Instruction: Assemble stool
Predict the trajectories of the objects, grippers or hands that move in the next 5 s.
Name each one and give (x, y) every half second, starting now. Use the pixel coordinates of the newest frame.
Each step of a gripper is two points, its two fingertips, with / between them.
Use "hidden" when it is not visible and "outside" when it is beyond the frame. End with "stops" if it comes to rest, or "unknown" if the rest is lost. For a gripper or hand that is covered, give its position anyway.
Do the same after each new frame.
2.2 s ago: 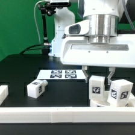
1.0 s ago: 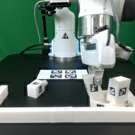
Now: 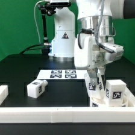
gripper: (100, 81)/(96, 84) (101, 76)/(94, 80) (80, 65)/(78, 67) (76, 67)/(78, 68) (46, 69)/(49, 70) (39, 72)/(52, 73) (26, 72)/(47, 74) (10, 73)/(29, 76) (15, 75)/(33, 76) (17, 75)/(35, 76) (19, 73)/(36, 74)

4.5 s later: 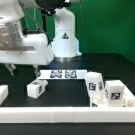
white tagged stool leg: (37, 88) (37, 88) (37, 88) (37, 88) (37, 88) (36, 88) (36, 88) (36, 88) (35, 86) (38, 82) (43, 78)
gripper: (17, 75)/(35, 76) (19, 73)/(36, 74) (23, 83)/(40, 85) (22, 83)/(39, 86) (21, 82)/(37, 85) (24, 81)/(41, 84) (20, 88)/(37, 92) (26, 89)/(35, 92) (25, 89)/(34, 91) (35, 75)/(44, 77) (33, 77)/(43, 79)

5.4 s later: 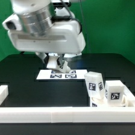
white tagged stool leg: (58, 65) (59, 71) (69, 68) (90, 67) (98, 67) (105, 67) (114, 67) (123, 68) (120, 70) (120, 71) (120, 73)
gripper: (49, 63)/(59, 64) (50, 65)/(60, 66) (61, 59)/(72, 59) (81, 59)/(91, 59) (91, 60)/(102, 60) (110, 53)/(122, 52) (117, 54)/(129, 53) (119, 59)/(132, 58) (114, 63)/(127, 63) (115, 62)/(128, 62) (116, 65)/(129, 66)

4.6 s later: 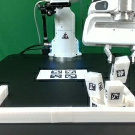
white tagged stool leg: (120, 72) (120, 74) (120, 76) (120, 79) (120, 80) (120, 81) (119, 81) (119, 82) (121, 83) stops
gripper: (115, 62)/(128, 63) (117, 65)/(129, 66) (116, 67)/(129, 68) (117, 70)/(129, 71) (117, 71)/(129, 72) (116, 72)/(128, 73) (116, 72)/(128, 73) (112, 72)/(132, 74) (110, 71)/(134, 73) (110, 61)/outside (110, 62)/(134, 63)

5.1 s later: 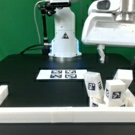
gripper: (107, 62)/(132, 64) (101, 58)/(126, 61) (102, 57)/(128, 60) (105, 59)/(130, 61) (103, 63)/(127, 65) (102, 64)/(125, 64) (106, 66)/(122, 64) (113, 70)/(121, 65) (116, 75)/(118, 68) (124, 75)/(124, 67) (120, 77)/(121, 70)

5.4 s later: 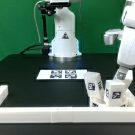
white tagged stool leg: (94, 86) (94, 86) (92, 86) (88, 86) (88, 86) (88, 86) (88, 86) (88, 86) (89, 86) (86, 86) (81, 85)
white tagged stool leg: (115, 94) (115, 94) (111, 95) (105, 95) (104, 95) (104, 95) (104, 95) (103, 95) (101, 95) (96, 94) (87, 94)
white tagged stool leg: (121, 83) (121, 83) (120, 84) (116, 85) (115, 85) (115, 85) (115, 85) (115, 85) (115, 86) (113, 87) (105, 85)
round white stool seat: (109, 102) (109, 102) (106, 102) (102, 102) (102, 102) (102, 102) (102, 102) (102, 102) (102, 102) (98, 102) (91, 102)
gripper: (122, 77)/(124, 70) (122, 78)/(124, 71) (122, 72)/(123, 71) (119, 71)/(119, 71) (115, 73)/(118, 69) (110, 79)/(116, 71) (114, 82)/(120, 74) (116, 82)/(122, 75) (113, 83)/(118, 77) (113, 82)/(116, 78) (100, 77)/(105, 74)

